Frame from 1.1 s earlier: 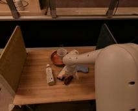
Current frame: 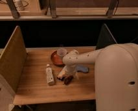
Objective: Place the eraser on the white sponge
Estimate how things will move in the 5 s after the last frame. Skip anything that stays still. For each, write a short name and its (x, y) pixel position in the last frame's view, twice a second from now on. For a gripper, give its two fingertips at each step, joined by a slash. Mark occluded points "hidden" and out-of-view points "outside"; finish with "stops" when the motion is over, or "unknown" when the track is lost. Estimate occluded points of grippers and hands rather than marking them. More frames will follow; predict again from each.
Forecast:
black eraser with white and orange label: (63, 73) (63, 73) (63, 73) (63, 73) (63, 73) (64, 74) (64, 71) (65, 68) (75, 63) (84, 62) (86, 64)
robot's right gripper: (63, 78)/(77, 79) (64, 78)/(78, 79) (67, 75)/(80, 77) (63, 72)/(76, 71) (56, 74)/(68, 70) (60, 73)/(68, 71) (64, 72)/(65, 71) (65, 64)/(66, 64) (76, 58)/(77, 58) (86, 57)/(86, 57) (83, 61)/(84, 61)

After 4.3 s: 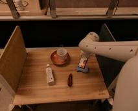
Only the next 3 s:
black eraser with white and orange label: (84, 61) (85, 63) (87, 65) (87, 67) (83, 67) (82, 68) (82, 68)
robot's right gripper: (85, 57)/(86, 57) (85, 57)/(86, 57) (86, 63)/(86, 63) (90, 62)/(91, 63) (86, 63)/(86, 63) (83, 63)/(85, 64) (80, 62)/(88, 65)

